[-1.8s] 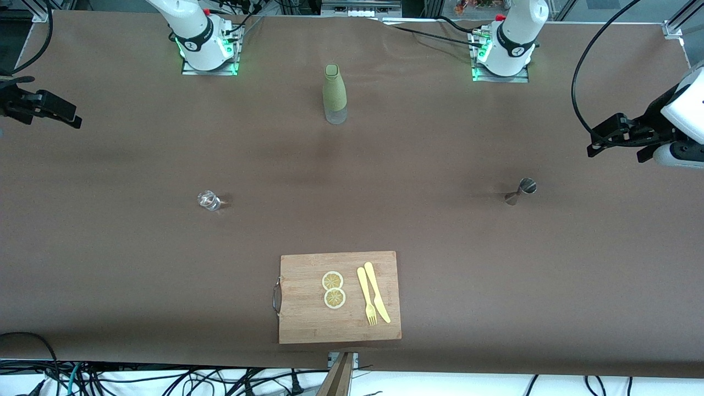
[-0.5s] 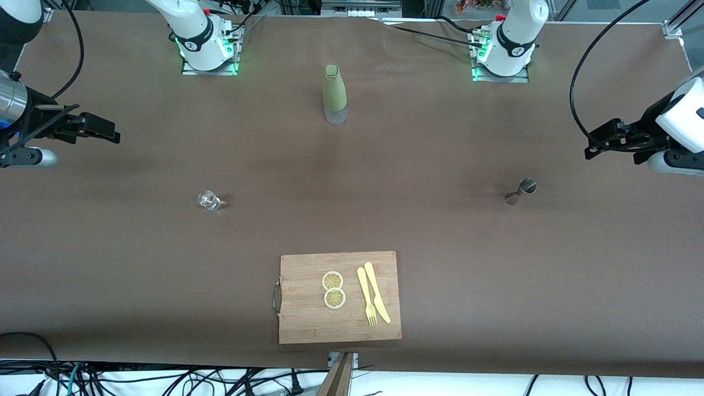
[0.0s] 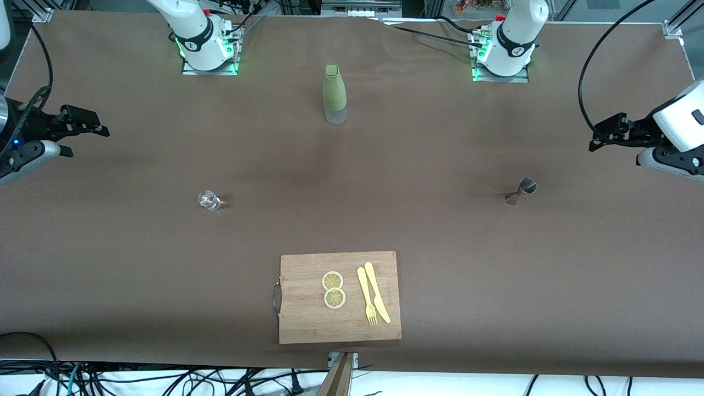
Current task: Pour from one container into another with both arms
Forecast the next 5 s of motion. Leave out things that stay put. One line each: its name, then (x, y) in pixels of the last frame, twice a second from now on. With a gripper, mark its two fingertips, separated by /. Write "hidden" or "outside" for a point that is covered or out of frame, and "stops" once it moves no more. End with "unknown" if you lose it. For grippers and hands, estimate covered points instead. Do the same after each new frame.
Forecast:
robot's left gripper: (591, 147)/(635, 160) (603, 140)/(632, 167) (591, 136)/(601, 171) (567, 143)/(568, 177) (554, 153)/(557, 184) (537, 165)/(542, 194) (523, 173)/(528, 201) (516, 175)/(521, 203) (512, 177)/(516, 202) stops
robot's right gripper: (72, 152)/(106, 134) (93, 180)/(106, 149) (131, 204)/(132, 173) (167, 220)/(167, 191) (193, 217)/(193, 189) (208, 211)/(206, 183) (217, 209)/(213, 182) (220, 201)/(219, 190) (220, 201)/(220, 195) (228, 202)/(227, 197) (244, 205)/(243, 200)

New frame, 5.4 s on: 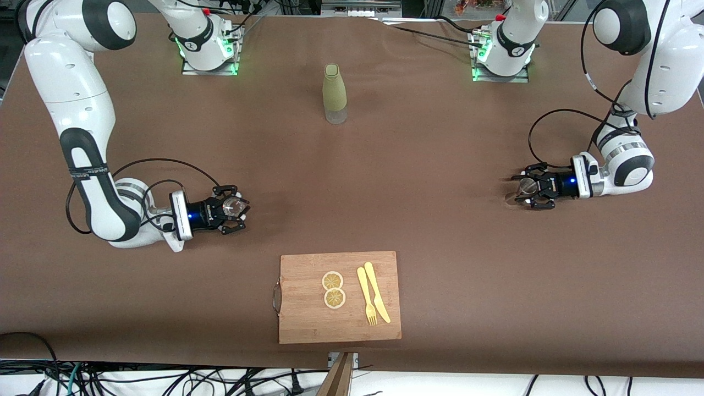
small clear glass: (233, 207) (235, 208) (235, 208) (247, 207) (281, 204) (311, 202) (325, 202) (335, 202) stops
metal jigger: (521, 191) (521, 190) (519, 187) (504, 193) (457, 205) (405, 210) (380, 211) (359, 213) (351, 215) stops
robot's left gripper: (512, 180)/(516, 200) (512, 184)/(514, 196) (512, 187)/(513, 193) (505, 191)/(506, 197) (445, 206)/(446, 213) (394, 210)/(395, 217) (375, 214)/(376, 221) (353, 215)/(354, 222) (346, 216)/(347, 223) stops
robot's right gripper: (255, 205)/(254, 201) (257, 206)/(256, 202) (258, 206)/(256, 202) (266, 203)/(265, 198) (303, 205)/(302, 200) (335, 205)/(334, 200) (346, 206)/(346, 201) (352, 207)/(352, 202) (347, 205)/(347, 200) (342, 205)/(342, 201) (341, 204)/(341, 200)

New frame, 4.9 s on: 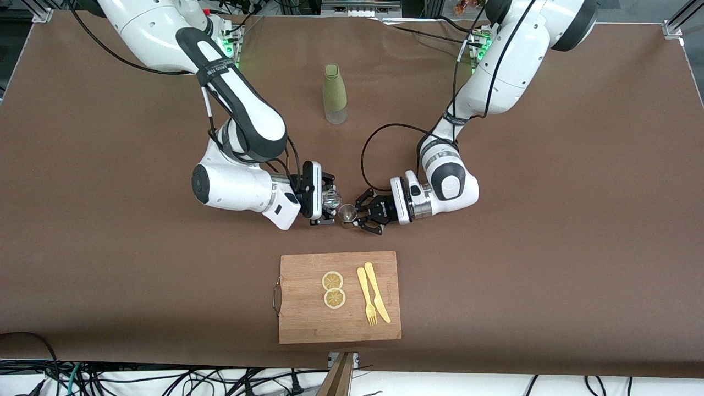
small clear glass: (331, 200) (334, 201) (334, 201) (334, 201) (333, 204) (314, 209) (280, 208) (234, 201) (203, 197) (187, 195) (193, 195)
metal jigger: (348, 215) (346, 213) (345, 213) (347, 215) (355, 222) (355, 223) (365, 226) (402, 222) (455, 212) (509, 202) (529, 192)
robot's left gripper: (342, 217)/(344, 223) (341, 215)/(342, 222) (341, 215)/(342, 222) (341, 216)/(343, 223) (351, 225)/(353, 232) (348, 222)/(350, 229) (355, 226)/(357, 233) (392, 226)/(394, 232) (458, 214)/(459, 221) (503, 203)/(504, 210) (521, 194)/(522, 200)
robot's right gripper: (341, 205)/(341, 200) (341, 204)/(342, 199) (341, 205)/(342, 200) (341, 207)/(342, 202) (341, 207)/(341, 202) (324, 216)/(325, 211) (298, 212)/(298, 207) (254, 200)/(252, 195) (218, 194)/(217, 190) (206, 193)/(205, 189) (212, 193)/(211, 190)

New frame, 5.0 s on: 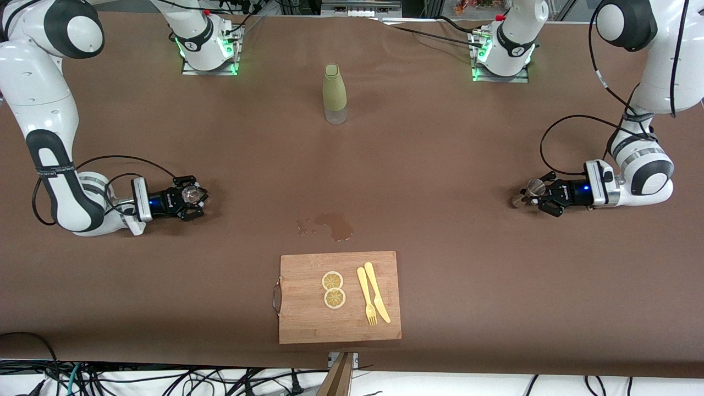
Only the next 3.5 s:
robot's left gripper: (521, 194)/(522, 200) (521, 192)/(522, 198) (519, 189)/(521, 201) (536, 187)/(537, 215) (561, 192)/(561, 221) (567, 188)/(581, 211) (566, 157)/(600, 172) (597, 127)/(641, 140)
robot's right gripper: (212, 193)/(211, 189) (214, 196)/(213, 191) (210, 205)/(206, 184) (191, 211)/(188, 184) (153, 213)/(150, 183) (107, 197)/(109, 163) (82, 172)/(103, 141) (86, 159)/(125, 145)

